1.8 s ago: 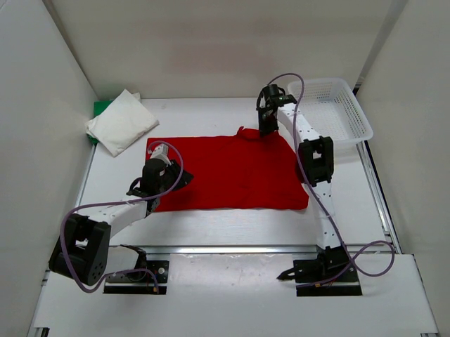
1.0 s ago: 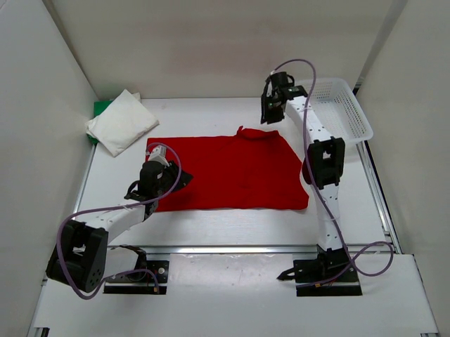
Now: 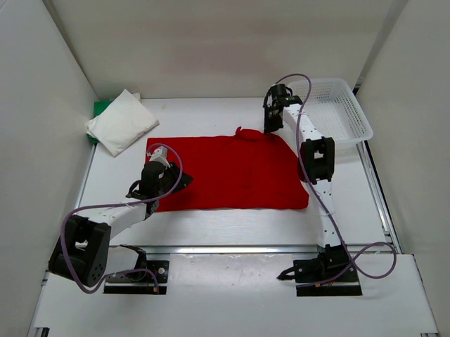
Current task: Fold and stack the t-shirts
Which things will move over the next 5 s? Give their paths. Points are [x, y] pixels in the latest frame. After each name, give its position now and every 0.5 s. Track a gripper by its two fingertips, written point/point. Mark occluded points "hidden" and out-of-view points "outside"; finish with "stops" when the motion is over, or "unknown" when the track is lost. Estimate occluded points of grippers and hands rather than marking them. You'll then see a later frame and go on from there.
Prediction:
robot's right gripper: [265, 131]/[265, 131] [268, 136]/[268, 136] [256, 124]/[260, 124] [254, 133]/[260, 133] [258, 135]/[258, 135] [254, 161]/[256, 160] [259, 153]/[263, 153] [256, 154]/[260, 155] [254, 150]/[258, 151] stops

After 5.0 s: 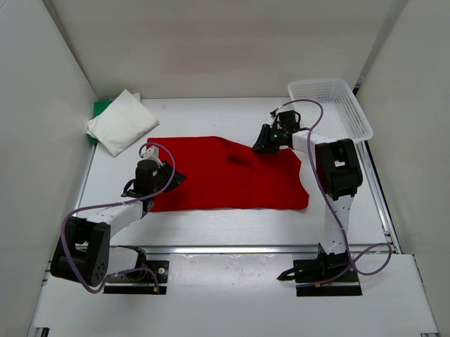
robot's left gripper: [181, 178]/[185, 176] [180, 178]/[185, 176] [177, 173]/[181, 171] [151, 146]/[155, 142] [146, 138]/[153, 133] [147, 137]/[152, 134] [149, 138]/[149, 138] [144, 136]/[144, 136] [140, 149]/[140, 149] [131, 146]/[132, 146] [145, 174]/[148, 171]
robot's right gripper: [252, 149]/[255, 151] [250, 150]/[251, 150] [255, 145]/[255, 145] [271, 110]/[271, 110] [270, 116]/[270, 116] [272, 115]/[272, 115] [274, 115]/[274, 115] [275, 118]/[275, 118] [279, 140]/[279, 140] [290, 157]/[290, 157] [287, 175]/[287, 175]

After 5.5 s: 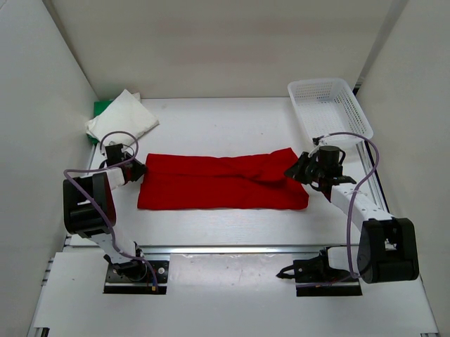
robot's left gripper: [143, 172]/[147, 167] [144, 167]/[146, 166] [142, 148]/[142, 148] [138, 156]/[138, 156] [138, 185]/[141, 180] [171, 171]/[175, 167] [191, 184]/[194, 182] [190, 183]/[194, 181] [191, 178]/[195, 177] [179, 167]/[181, 164] [171, 170]/[172, 167]
robot's right gripper: [284, 172]/[284, 172] [284, 171]/[284, 171] [285, 170]/[285, 170] [292, 167]/[292, 167] [293, 188]/[294, 188] [283, 177]/[283, 177] [265, 178]/[265, 178] [256, 196]/[256, 196] [261, 188]/[261, 188] [278, 164]/[282, 166] [290, 164]/[290, 164]

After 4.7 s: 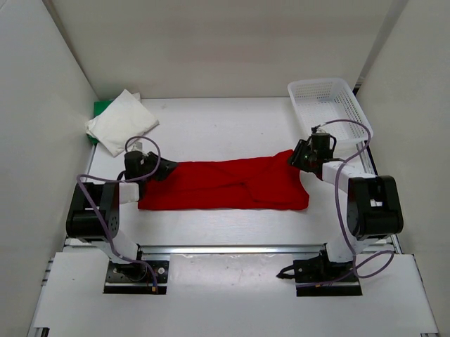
red t-shirt: [226, 183] [228, 182] [229, 181] [225, 176] [211, 156] [206, 148] [212, 152] [222, 159] [241, 172] [242, 172] [241, 177]
robot's left gripper: [175, 166]/[177, 163] [166, 171]/[167, 168] [159, 169]/[160, 165] [188, 178]/[191, 176] [184, 192]/[189, 190] [183, 196]/[188, 194] [179, 192]/[185, 190] [187, 199]/[192, 197] [198, 222]/[208, 223] [206, 224]/[217, 226] [211, 231]/[211, 231]
robot's right gripper: [287, 160]/[292, 162] [292, 163]/[292, 163] [290, 154]/[296, 158] [260, 174]/[260, 174] [226, 129]/[228, 130] [225, 157]/[231, 156] [199, 181]/[205, 182] [237, 188]/[237, 188] [261, 207]/[269, 208] [262, 235]/[266, 236] [261, 243]/[261, 243]

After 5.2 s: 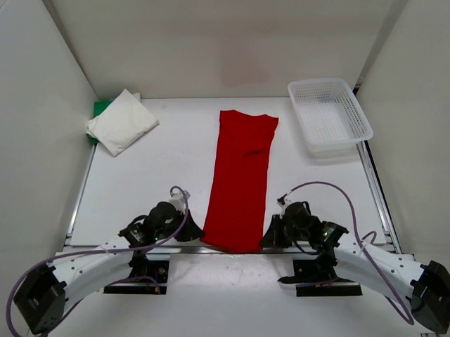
red t-shirt: [240, 180] [242, 169] [243, 158] [244, 153] [237, 160] [229, 168] [229, 168] [228, 168] [228, 168] [228, 168] [229, 176]
robot's left gripper: [204, 233]/[204, 233] [218, 165]/[218, 165] [218, 152]/[219, 151] [223, 160]/[228, 159] [214, 198]/[218, 197] [212, 202]/[217, 202] [210, 209]/[214, 208] [197, 206]/[204, 204] [199, 211]/[208, 210] [204, 211]/[205, 211] [200, 219]/[200, 219]
robot's right gripper: [260, 244]/[260, 244] [272, 172]/[272, 172] [270, 154]/[270, 154] [266, 155]/[267, 156] [258, 195]/[258, 195] [244, 181]/[244, 181] [228, 164]/[228, 164] [249, 174]/[249, 174] [256, 206]/[263, 207] [256, 206]/[256, 206] [252, 225]/[252, 225]

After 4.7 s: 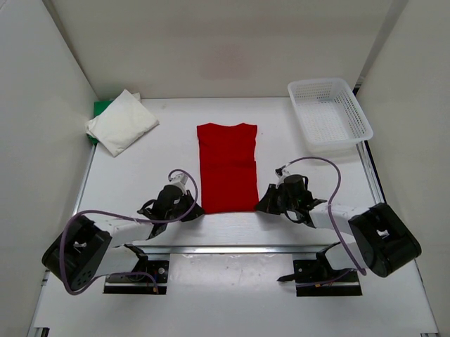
red t-shirt: [228, 168] [229, 181] [233, 168] [234, 162] [233, 162] [230, 164] [229, 166] [237, 159] [196, 108] [155, 100] [131, 115]
robot's left gripper: [204, 211]/[204, 211] [193, 213]/[193, 213] [206, 150]/[206, 150] [201, 140]/[207, 138] [223, 169]/[227, 168] [205, 190]/[212, 187] [183, 185]/[198, 176] [216, 164]/[218, 163] [208, 94]/[209, 93] [108, 150]/[112, 131] [145, 134]/[157, 119]
robot's right gripper: [255, 208]/[255, 208] [253, 219]/[253, 219] [261, 147]/[261, 147] [257, 133]/[261, 135] [253, 169]/[253, 169] [253, 180]/[254, 180] [251, 179]/[258, 181] [255, 186]/[261, 187] [257, 191]/[263, 192] [251, 199]/[256, 200] [244, 209]/[258, 209]

